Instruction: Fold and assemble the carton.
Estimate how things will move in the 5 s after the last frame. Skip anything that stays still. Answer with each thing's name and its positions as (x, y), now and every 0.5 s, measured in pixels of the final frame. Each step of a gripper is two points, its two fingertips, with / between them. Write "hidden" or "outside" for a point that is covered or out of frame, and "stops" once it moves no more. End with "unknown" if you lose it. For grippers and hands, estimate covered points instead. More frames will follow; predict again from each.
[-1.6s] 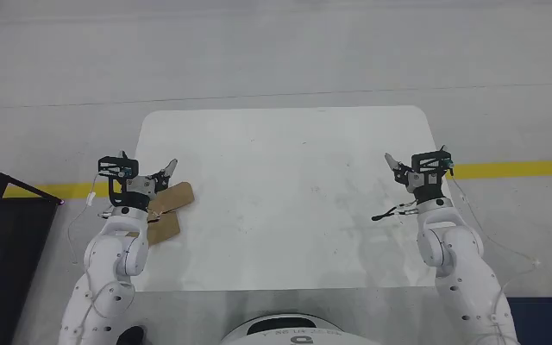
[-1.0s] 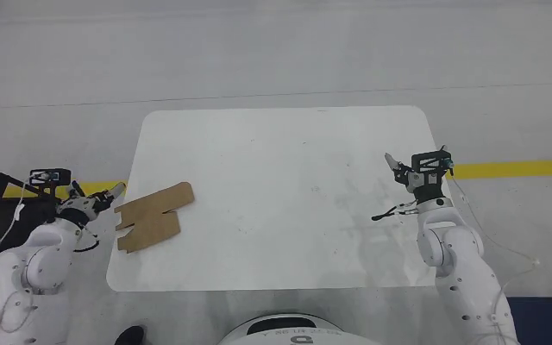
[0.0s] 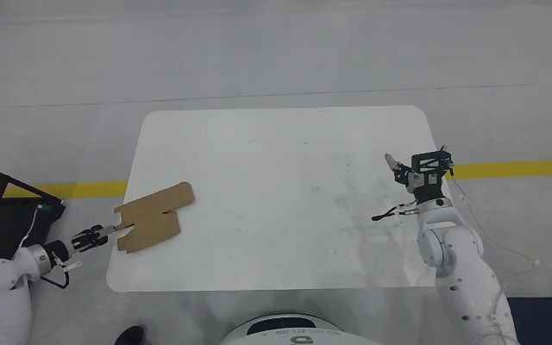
brown cardboard carton: (154, 216) (154, 216) (155, 216) (156, 215) (157, 215) (158, 215) (160, 214) (166, 212) (179, 208) (184, 207) (184, 207)
robot's left gripper: (104, 232)/(116, 227) (113, 228)/(120, 223) (114, 228)/(120, 224) (116, 223)/(120, 221) (117, 217)/(121, 214) (116, 224)/(125, 218) (120, 226)/(128, 219) (127, 225)/(134, 220) (142, 209)/(142, 209) (145, 189)/(146, 189) (116, 189)/(121, 180)
robot's right gripper: (384, 155)/(440, 146) (384, 155)/(440, 146) (384, 155)/(440, 146) (384, 155)/(440, 146) (384, 155)/(440, 146) (384, 155)/(440, 146) (384, 155)/(440, 146) (384, 155)/(440, 146) (384, 155)/(440, 146) (378, 152)/(435, 137) (315, 166)/(363, 132)

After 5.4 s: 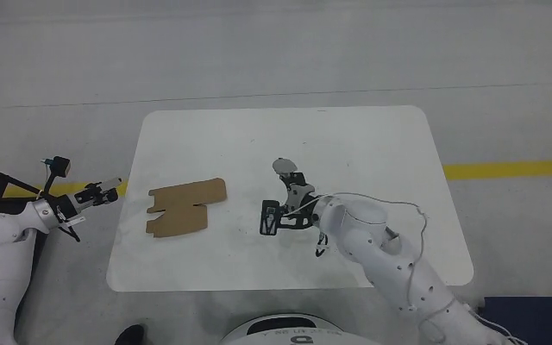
brown cardboard carton: (184, 207) (184, 207) (184, 207) (189, 195) (201, 166) (214, 137) (253, 98) (321, 88) (317, 102) (279, 142) (294, 133)
robot's right gripper: (271, 210)/(278, 159) (237, 213)/(226, 181) (217, 213)/(205, 186) (215, 202)/(207, 182) (206, 151)/(206, 151) (260, 114)/(260, 113) (286, 99)/(286, 99) (372, 87)/(372, 87) (370, 89)/(370, 89) (305, 143)/(305, 142) (291, 155)/(291, 154)

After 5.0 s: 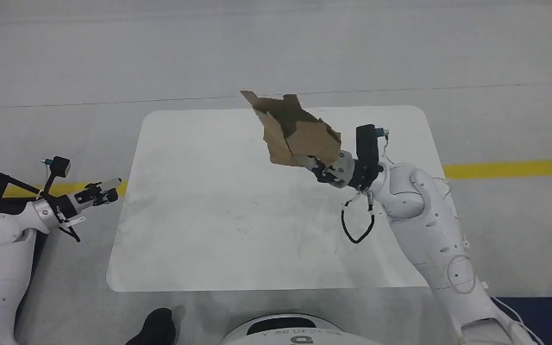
brown cardboard carton: (295, 133) (322, 93) (319, 97) (301, 123) (281, 150) (261, 172) (254, 177) (254, 176) (252, 177) (248, 182) (245, 186)
robot's left gripper: (114, 190)/(120, 180) (114, 190)/(120, 180) (114, 190)/(120, 180) (114, 190)/(120, 180) (157, 192)/(150, 185) (187, 205)/(178, 201) (196, 194)/(187, 187) (209, 186)/(205, 176) (195, 170)/(206, 194) (205, 163)/(224, 193) (209, 166)/(218, 182)
robot's right gripper: (292, 152)/(292, 152) (310, 118)/(310, 118) (316, 111)/(316, 110) (341, 110)/(342, 110) (312, 154)/(312, 153) (297, 159)/(297, 159) (289, 164)/(290, 163) (289, 164)/(289, 164) (288, 164)/(288, 164) (281, 171)/(281, 170) (280, 174)/(280, 173)

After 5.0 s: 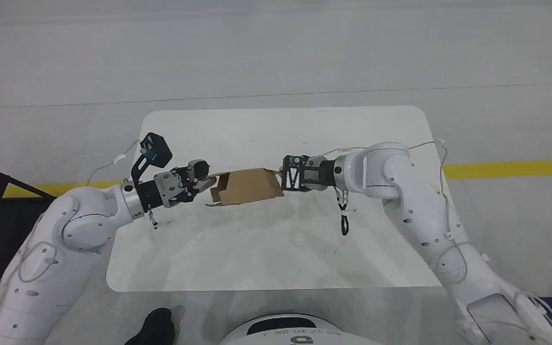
brown cardboard carton: (246, 186) (237, 182) (228, 151) (226, 149) (226, 160) (229, 164) (235, 165) (248, 141) (221, 167) (221, 159) (223, 177)
robot's left gripper: (209, 166)/(219, 182) (210, 177)/(210, 178) (201, 168)/(201, 168) (200, 166)/(200, 166) (198, 179)/(198, 179) (201, 184)/(201, 185) (196, 178)/(200, 187) (188, 176)/(203, 210) (212, 167)/(222, 196) (198, 155)/(208, 178) (168, 168)/(176, 184)
robot's right gripper: (281, 173)/(281, 173) (278, 181)/(279, 171) (287, 188)/(297, 131) (257, 185)/(257, 157) (259, 165)/(259, 143) (246, 173)/(244, 156) (243, 165)/(243, 165) (259, 142)/(259, 141) (236, 172)/(236, 171) (233, 166)/(233, 166) (232, 171)/(232, 171)

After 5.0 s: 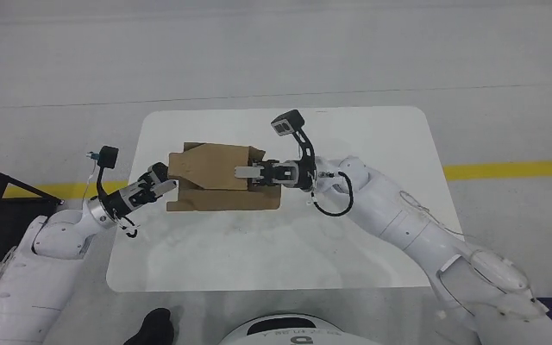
brown cardboard carton: (223, 177) (236, 169) (250, 160) (243, 171) (240, 176) (237, 177) (235, 184) (234, 191) (237, 191) (243, 186) (243, 183)
robot's left gripper: (168, 168)/(176, 184) (176, 164)/(171, 181) (171, 163)/(162, 181) (184, 163)/(182, 179) (187, 165)/(187, 186) (195, 164)/(196, 185) (197, 159)/(201, 178) (202, 161)/(210, 179) (199, 160)/(207, 174) (177, 172)/(174, 190) (201, 169)/(203, 185)
robot's right gripper: (232, 171)/(232, 171) (265, 148)/(264, 148) (261, 145)/(261, 146) (250, 160)/(250, 160) (249, 162)/(249, 163) (246, 163)/(246, 164) (241, 174)/(241, 175) (235, 182)/(235, 182) (236, 180)/(236, 180) (259, 168)/(258, 168) (252, 166)/(252, 167)

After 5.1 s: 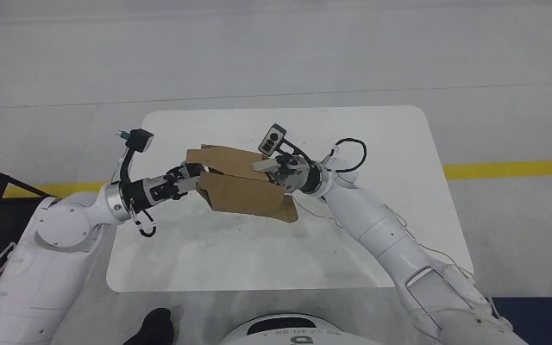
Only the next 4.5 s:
robot's left gripper: (203, 168)/(205, 182) (213, 170)/(217, 180) (201, 166)/(203, 177) (191, 169)/(190, 190) (209, 166)/(215, 183) (204, 161)/(209, 174) (201, 159)/(203, 175) (211, 162)/(217, 175) (191, 161)/(194, 168) (207, 151)/(215, 158)

